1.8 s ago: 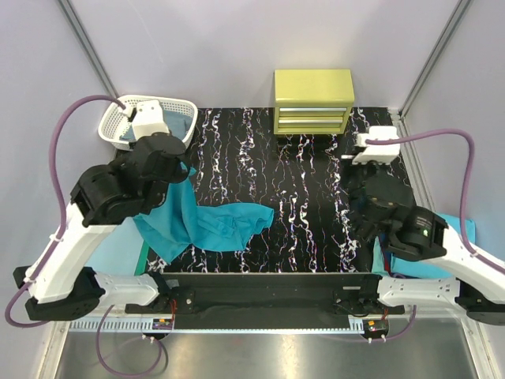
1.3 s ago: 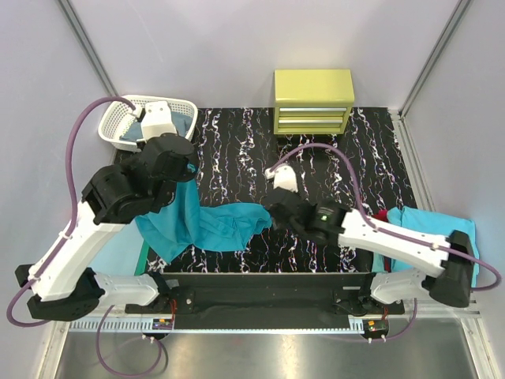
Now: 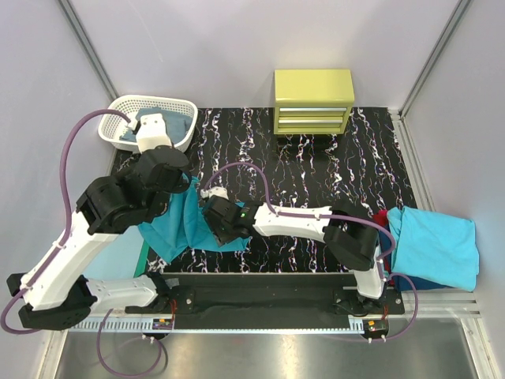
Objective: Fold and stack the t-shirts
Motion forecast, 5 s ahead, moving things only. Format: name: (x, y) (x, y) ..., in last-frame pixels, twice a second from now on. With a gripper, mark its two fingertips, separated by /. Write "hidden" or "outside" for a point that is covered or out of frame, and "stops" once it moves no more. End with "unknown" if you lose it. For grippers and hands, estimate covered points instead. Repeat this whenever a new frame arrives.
teal t-shirt: (199, 224) (199, 224) (199, 224) (205, 219) (235, 192) (255, 186) (259, 194) (253, 193) (252, 184) (257, 176) (258, 182)
robot's left gripper: (173, 162)/(173, 162) (171, 163)/(171, 163) (172, 164)/(172, 164) (170, 165)/(170, 165) (137, 155)/(137, 155) (115, 141)/(115, 141) (125, 148)/(125, 148) (140, 137)/(140, 137) (169, 114)/(169, 114) (188, 104)/(188, 104) (182, 101)/(202, 96)
robot's right gripper: (218, 239)/(229, 233) (225, 233)/(235, 228) (230, 231)/(231, 231) (242, 209)/(242, 209) (337, 139)/(337, 139) (394, 139)/(394, 139) (388, 147)/(388, 147) (356, 142)/(356, 142) (339, 126)/(339, 126) (330, 118)/(330, 118) (315, 110)/(337, 112)

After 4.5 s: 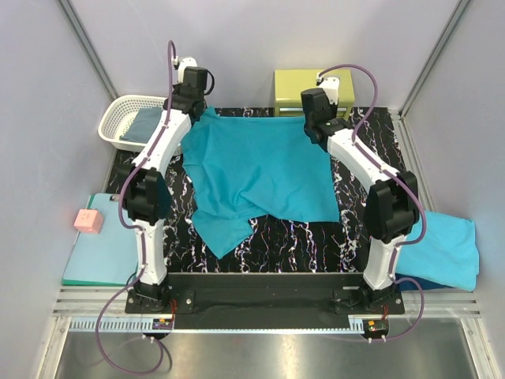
robot's left gripper: (189, 104)/(189, 104) (182, 101)/(202, 95) (225, 115)/(257, 116) (220, 160)/(249, 165) (218, 161)/(247, 166) (218, 164)/(248, 169) (218, 171)/(247, 176) (213, 180)/(243, 185) (212, 186)/(241, 190) (206, 190)/(235, 194) (200, 193)/(230, 196)
robot's right gripper: (329, 119)/(329, 119) (314, 110)/(338, 112) (287, 138)/(316, 138) (291, 179)/(319, 178) (293, 181)/(322, 181) (295, 186)/(323, 186) (294, 189)/(322, 188) (291, 197)/(318, 196) (284, 202)/(310, 198) (277, 199)/(303, 195) (281, 194)/(307, 193)

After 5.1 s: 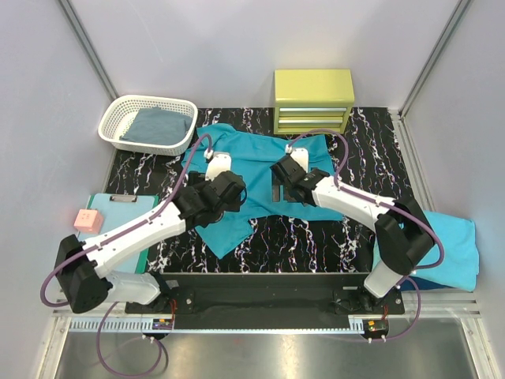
robot's left gripper: (201, 195)/(230, 197) (201, 197)/(231, 199) (205, 198)/(234, 202) (204, 210)/(232, 211) (197, 219)/(225, 217) (179, 229)/(208, 226) (177, 226)/(208, 223) (193, 220)/(224, 222) (200, 219)/(230, 222) (205, 224)/(237, 228) (223, 241)/(256, 245)
robot's right gripper: (281, 195)/(307, 194) (279, 193)/(304, 193) (282, 190)/(309, 189) (289, 193)/(314, 193) (278, 164)/(303, 165) (249, 118)/(273, 122) (245, 141)/(269, 142) (254, 140)/(280, 140) (257, 145)/(283, 144) (250, 135)/(275, 136) (248, 135)/(272, 136)

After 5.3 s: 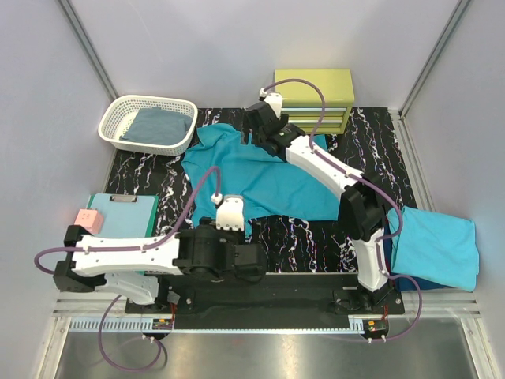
teal t-shirt: (258, 182) (258, 182) (258, 182) (258, 182) (258, 182) (258, 183) (257, 188) (258, 203) stops
robot's left gripper: (222, 240)/(255, 243) (197, 213)/(228, 212) (215, 202)/(241, 203) (222, 215)/(244, 216) (219, 222)/(242, 223) (228, 235)/(241, 236) (229, 248)/(229, 248) (217, 269)/(225, 271) (209, 226)/(238, 226) (208, 220)/(235, 219) (214, 219)/(239, 220)
robot's right gripper: (248, 137)/(273, 138) (274, 166)/(300, 165) (282, 180)/(306, 179) (287, 189)/(307, 189) (289, 194)/(310, 195) (293, 195)/(315, 197) (296, 197)/(317, 199) (297, 201)/(319, 203) (300, 199)/(318, 201) (304, 204)/(317, 205) (311, 214)/(321, 215)

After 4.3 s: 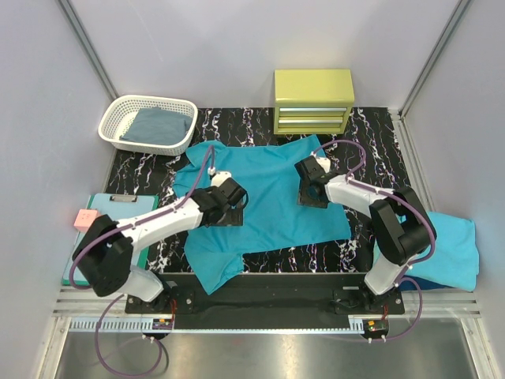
teal t-shirt: (258, 203) (258, 203) (262, 206) (261, 210) (261, 211) (261, 211) (262, 210) (265, 207) (268, 203) stops
robot's left gripper: (208, 220)/(235, 220) (212, 219)/(237, 219) (217, 217)/(242, 219) (218, 216)/(242, 218) (206, 202)/(234, 202) (198, 219)/(225, 220) (199, 231)/(225, 232) (201, 242)/(227, 245) (202, 257)/(228, 261) (209, 239)/(237, 241) (220, 257)/(244, 261)
robot's right gripper: (304, 203)/(316, 205) (309, 211)/(319, 213) (313, 220)/(323, 221) (305, 233)/(324, 236) (304, 170)/(326, 176) (304, 165)/(320, 168) (303, 162)/(319, 166) (304, 157)/(320, 161) (307, 152)/(325, 157) (289, 158)/(306, 160) (315, 210)/(320, 211)

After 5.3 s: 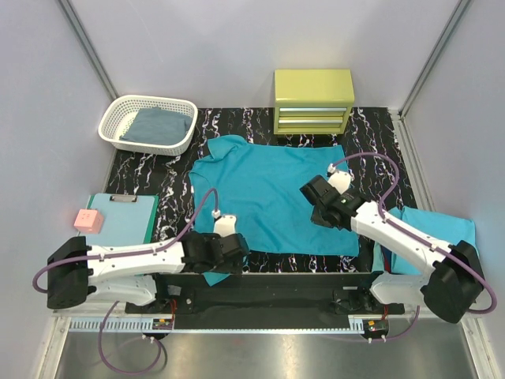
teal t-shirt: (269, 203) (269, 203) (269, 203) (269, 203) (269, 203) (269, 203) (269, 203) (269, 203) (265, 203) (256, 203) (249, 202)
robot's left gripper: (219, 263)/(239, 265) (217, 271)/(230, 273) (223, 272)/(229, 272) (225, 272)/(229, 272) (227, 269)/(232, 270) (229, 264)/(234, 266) (219, 216)/(229, 215) (217, 212)/(223, 211) (209, 207)/(213, 206) (189, 207)/(195, 206) (194, 193)/(217, 188)
robot's right gripper: (319, 218)/(322, 219) (323, 226)/(325, 226) (324, 231)/(329, 232) (332, 240)/(338, 243) (340, 245)/(349, 250) (334, 242)/(344, 249) (309, 226)/(320, 232) (311, 218)/(324, 222) (313, 215)/(326, 219) (312, 215)/(326, 218) (310, 200)/(330, 205)

